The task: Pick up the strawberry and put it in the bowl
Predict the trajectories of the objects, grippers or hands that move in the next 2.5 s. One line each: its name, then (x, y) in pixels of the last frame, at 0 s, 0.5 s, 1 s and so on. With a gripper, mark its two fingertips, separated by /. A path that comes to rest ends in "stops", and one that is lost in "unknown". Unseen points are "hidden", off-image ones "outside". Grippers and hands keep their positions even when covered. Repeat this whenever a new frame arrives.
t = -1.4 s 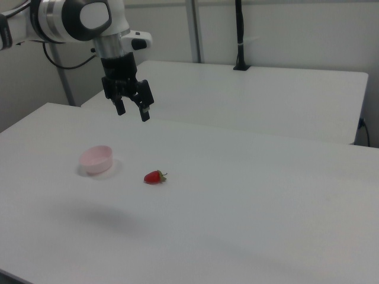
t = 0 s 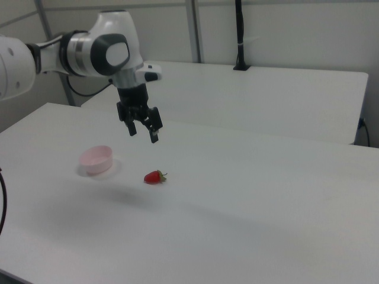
red strawberry: (155, 177) (155, 177) (151, 173) (147, 168) (123, 165) (99, 161)
gripper: (155, 141)/(135, 135) (159, 165)/(146, 156) (157, 179)/(147, 171) (153, 171)/(148, 166) (114, 150)/(108, 146) (104, 147)/(93, 141)

